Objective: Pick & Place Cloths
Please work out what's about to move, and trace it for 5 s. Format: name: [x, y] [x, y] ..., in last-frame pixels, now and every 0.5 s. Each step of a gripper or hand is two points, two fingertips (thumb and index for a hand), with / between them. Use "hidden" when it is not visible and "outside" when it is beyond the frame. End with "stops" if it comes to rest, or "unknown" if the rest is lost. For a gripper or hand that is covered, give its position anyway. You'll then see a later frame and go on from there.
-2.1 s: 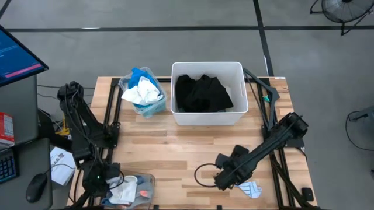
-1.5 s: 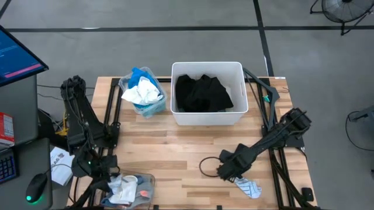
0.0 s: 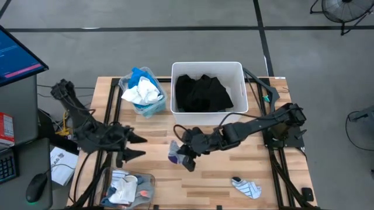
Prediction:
gray sock with purple toe: [175, 153] [168, 158] [165, 160] [154, 166] [131, 181] [124, 185] [126, 183] stops
light blue striped sock: [247, 188] [247, 188] [247, 188] [247, 188] [247, 188] [247, 188] [247, 188] [247, 188] [247, 188] [248, 188] [232, 181]
clear plastic container of socks: [126, 190] [126, 190] [126, 190] [126, 190] [126, 190] [126, 189] [129, 185] [130, 182] stops
robot's left gripper: [146, 140]/[145, 151] [164, 147]/[162, 159] [170, 157]/[166, 168] [167, 162]/[167, 162] [120, 192]/[120, 192] [125, 194]/[125, 194] [127, 187]/[127, 188] [128, 183]/[126, 190] [121, 177]/[118, 183] [131, 162]/[127, 168] [135, 154]/[131, 160]
robot's right gripper: [178, 152]/[178, 151] [167, 158]/[167, 158] [167, 161]/[167, 161] [168, 165]/[168, 163] [187, 173]/[187, 170] [192, 169]/[192, 166] [207, 165]/[208, 162] [210, 172]/[214, 161] [227, 185]/[230, 173] [239, 192]/[243, 182] [239, 188]/[239, 187]

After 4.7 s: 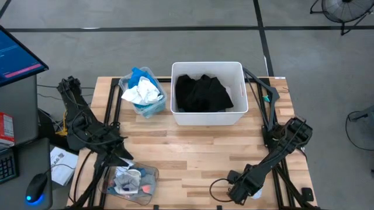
light blue striped sock: [249, 188] [221, 175] [183, 162] [166, 159] [165, 156] [150, 166] [135, 176] [130, 183] [130, 184] [126, 182] [121, 184]
robot's left gripper: [133, 159]/[128, 165] [137, 147]/[134, 154] [154, 149]/[152, 158] [171, 152]/[168, 161] [173, 152]/[169, 160] [170, 157]/[170, 157] [139, 180]/[139, 180] [132, 182]/[132, 182] [133, 180]/[133, 181] [125, 181]/[121, 191] [113, 185]/[111, 191]
robot's right gripper: [241, 193]/[245, 183] [225, 182]/[226, 181] [180, 158]/[180, 158] [163, 157]/[163, 157] [161, 153]/[161, 153] [161, 151]/[162, 148] [181, 158]/[181, 150] [180, 159]/[182, 152] [182, 158]/[184, 151] stops

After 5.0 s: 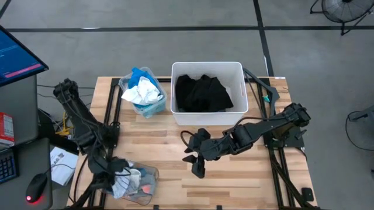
gray sock with purple toe: [130, 183] [130, 183] [130, 183] [130, 177] [131, 173] stops
light blue striped sock: [121, 184] [121, 184] [120, 183] [121, 176] [121, 171] stops
clear plastic container of socks: [130, 181] [130, 181] [130, 181] [131, 175] [132, 171] stops
robot's left gripper: [113, 185]/[111, 191] [103, 191]/[103, 191] [127, 180]/[127, 180] [126, 175]/[126, 175] [126, 177]/[126, 177] [102, 157]/[102, 157] [63, 141]/[63, 141] [67, 140]/[67, 140] [86, 141]/[86, 141] [112, 146]/[111, 146] [111, 145]/[111, 145]
robot's right gripper: [183, 159]/[185, 152] [185, 160]/[187, 154] [185, 160]/[187, 154] [187, 159]/[188, 153] [186, 159]/[187, 153] [194, 134]/[193, 129] [236, 105]/[233, 98] [244, 116]/[240, 110] [238, 133]/[235, 127] [242, 131]/[239, 126] [237, 132]/[235, 127]

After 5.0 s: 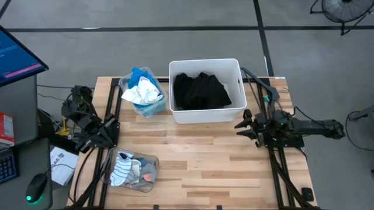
robot's left gripper: [111, 145]/[111, 145] [125, 148]/[125, 148] [126, 159]/[126, 159] [135, 152]/[134, 152] [140, 148]/[140, 149] [142, 150]/[142, 150] [143, 151]/[143, 151] [141, 142]/[141, 142] [143, 140]/[143, 140] [142, 143]/[142, 143] [142, 143]/[142, 143]

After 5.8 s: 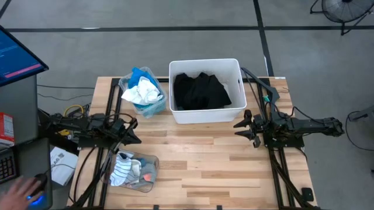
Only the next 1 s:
human hand: [3, 193]/[22, 177] [12, 192]/[26, 178] [20, 192]/[30, 179]

